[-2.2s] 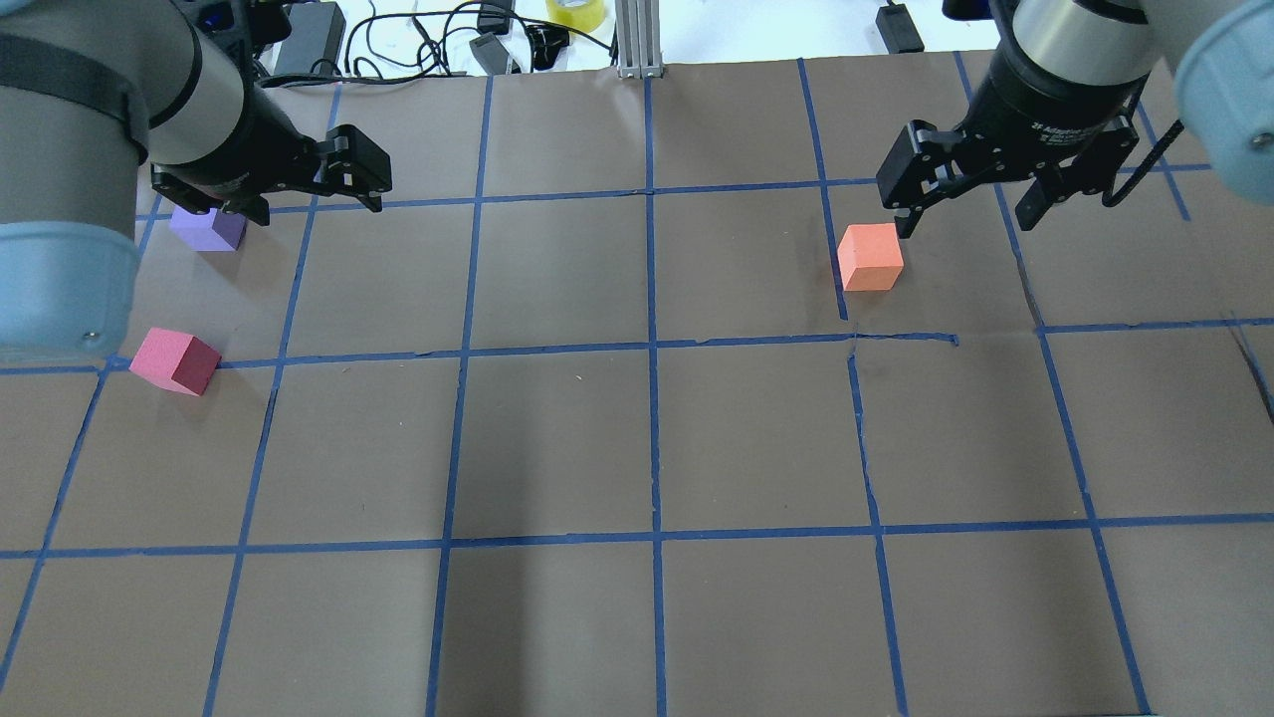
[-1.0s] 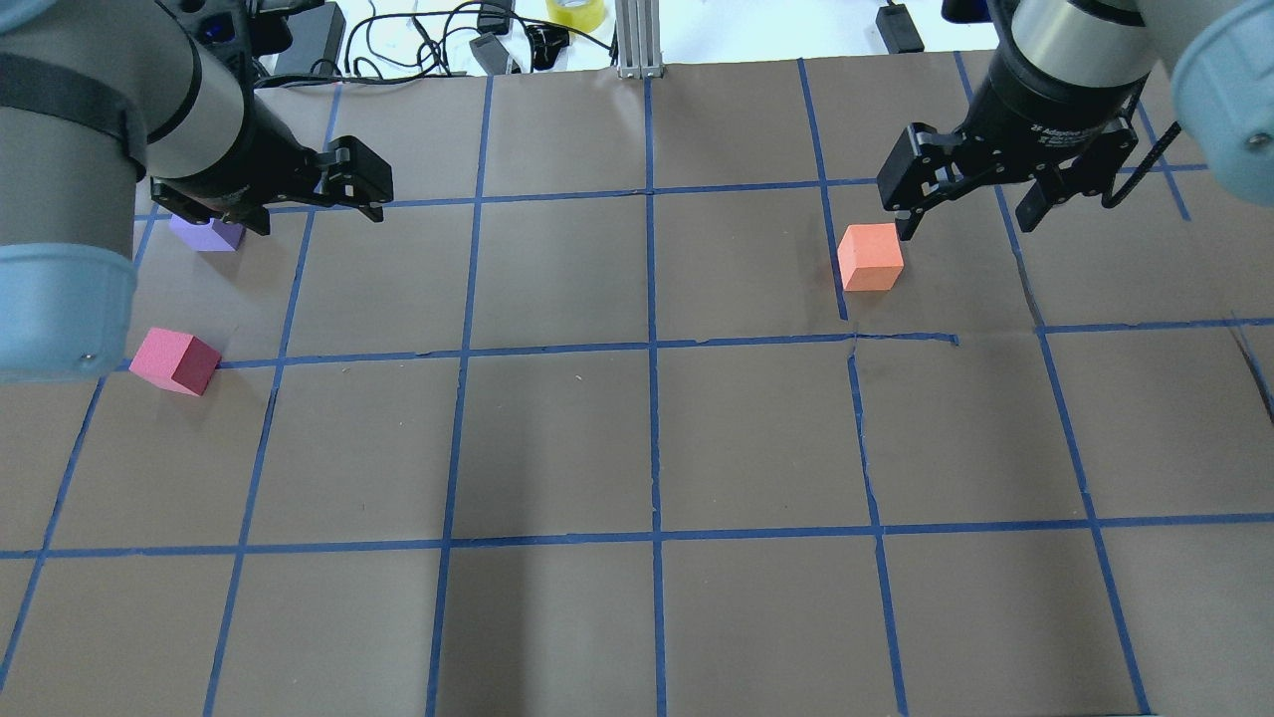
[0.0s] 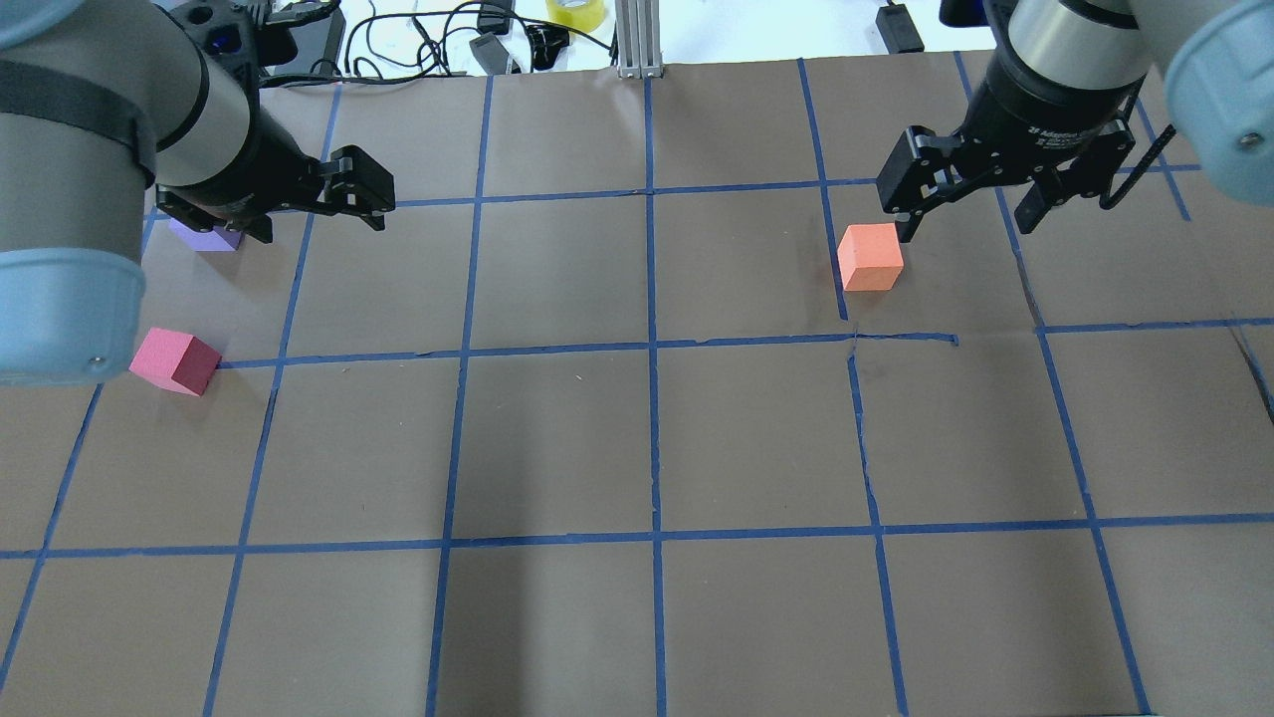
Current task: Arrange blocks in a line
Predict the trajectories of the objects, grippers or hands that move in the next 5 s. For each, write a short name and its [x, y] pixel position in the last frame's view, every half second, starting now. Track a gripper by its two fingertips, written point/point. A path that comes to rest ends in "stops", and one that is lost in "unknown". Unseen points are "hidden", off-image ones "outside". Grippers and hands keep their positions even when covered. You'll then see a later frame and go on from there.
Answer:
robot's left gripper: [275, 231]/[377, 219] [280, 244]/[381, 232] [284, 242]/[384, 231] [279, 221]/[379, 209] [283, 235]/[382, 223] [289, 238]/[387, 226] [288, 239]/[387, 227] [290, 243]/[388, 231] [286, 244]/[384, 233] [280, 253]/[379, 243] [283, 260]/[382, 250]
robot's right gripper: [906, 232]/[1016, 225] [931, 234]/[1044, 222] [925, 238]/[1030, 226] [896, 213]/[987, 198] [871, 211]/[950, 203] [867, 227]/[939, 228] [859, 229]/[929, 236] [837, 232]/[906, 235] [827, 242]/[894, 243] [827, 249]/[894, 249] [834, 249]/[889, 250]

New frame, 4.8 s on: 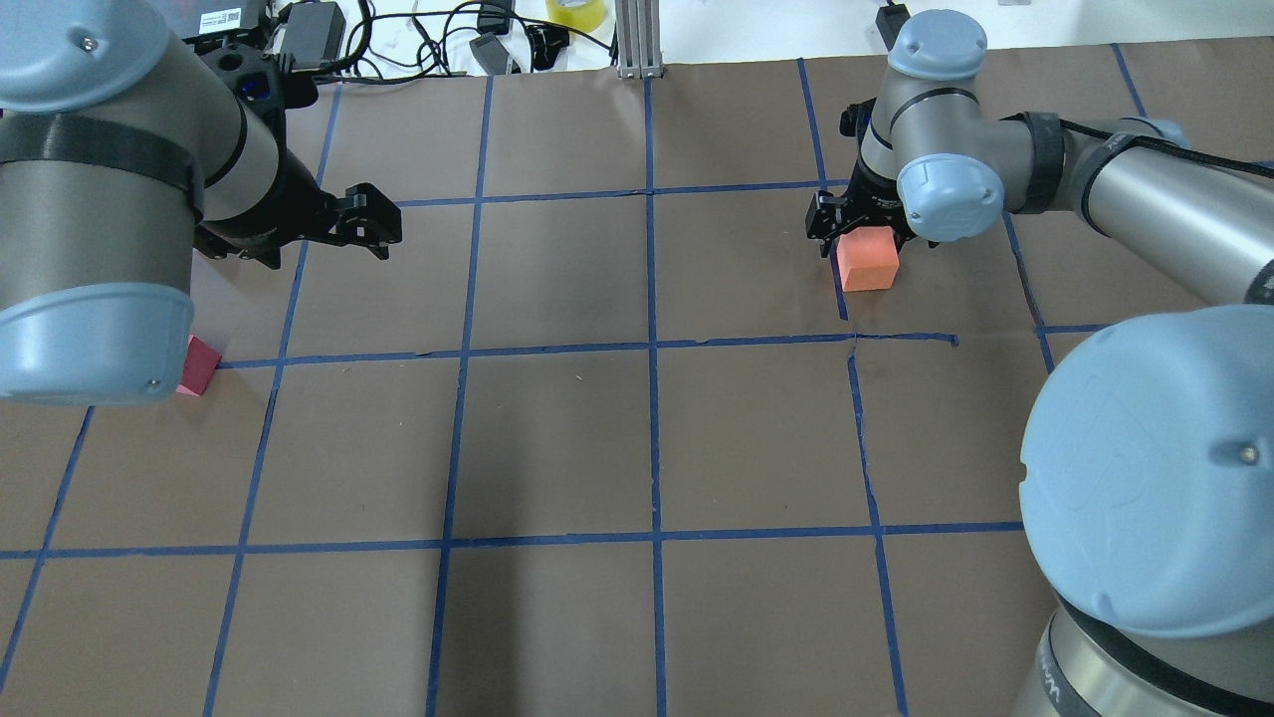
orange block: [870, 257] [866, 251] [829, 221] [740, 229] [654, 251] [635, 261] [620, 268] stops
robot's left gripper: [282, 258]/[381, 248] [281, 259]/[379, 249] [282, 261]/[380, 251] [284, 264]/[382, 254] [279, 261]/[378, 251] [285, 263]/[381, 250] [310, 286]/[403, 276] [329, 295]/[422, 288] [360, 287]/[450, 282] [406, 250]/[495, 249] [480, 214]/[560, 218]
robot's right gripper: [827, 249]/[894, 250] [847, 248]/[887, 247] [810, 214]/[852, 213] [719, 220]/[759, 220] [632, 245]/[670, 244] [609, 257]/[646, 256] [603, 262]/[640, 262] [581, 248]/[645, 247] [612, 214]/[687, 211] [748, 177]/[837, 172] [845, 231]/[941, 218]

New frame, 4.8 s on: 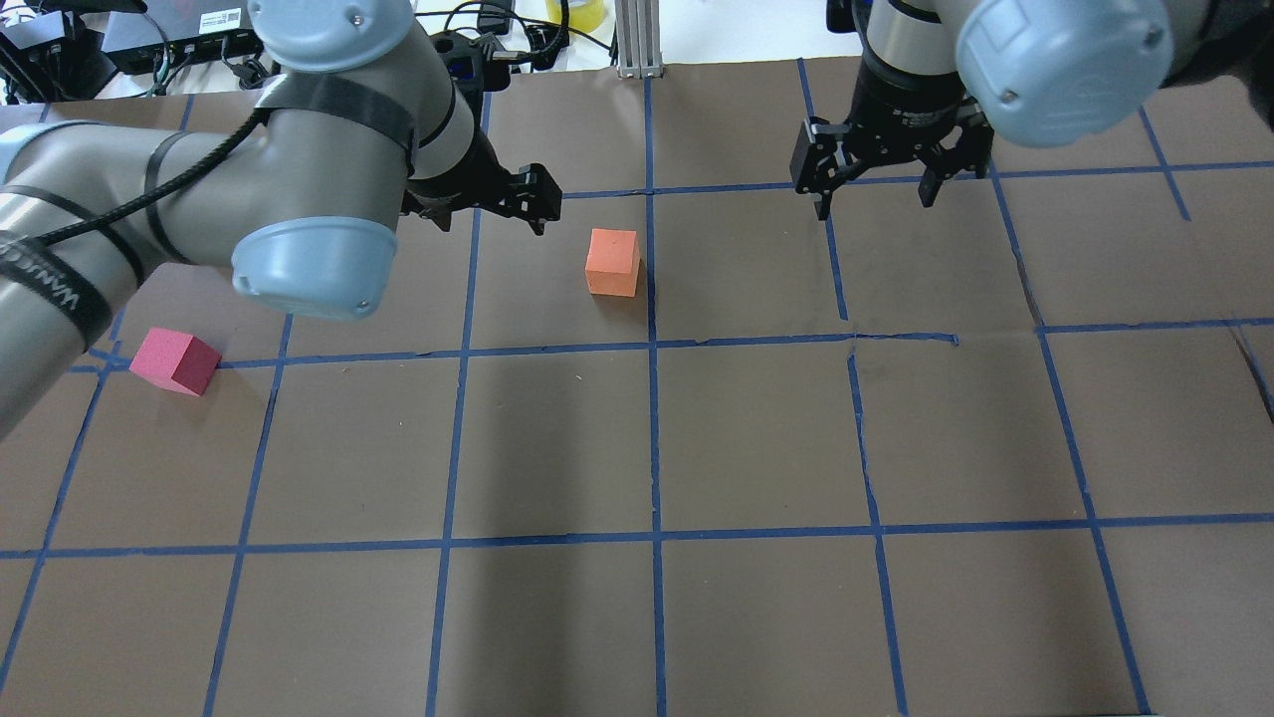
orange block: [613, 263] [613, 263] [613, 263] [613, 263] [599, 250] [443, 199] [206, 228] [150, 272] [163, 286] [183, 293] [191, 295]
robot's left gripper: [452, 223]/[537, 225] [524, 210]/[599, 216] [565, 233]/[632, 240] [579, 255]/[642, 259] [584, 251]/[621, 250] [430, 197]/[468, 187] [189, 226]/[229, 218] [130, 274]/[169, 270] [160, 289]/[195, 285] [175, 294]/[210, 290] [175, 294]/[220, 289]
robot's right gripper: [823, 211]/[919, 200] [862, 215]/[960, 200] [875, 200]/[980, 184] [879, 207]/[986, 191] [855, 208]/[960, 197] [862, 227]/[968, 216] [866, 227]/[974, 217] [872, 225]/[980, 215] [873, 225]/[981, 215] [875, 224]/[984, 215] [885, 225]/[994, 213]

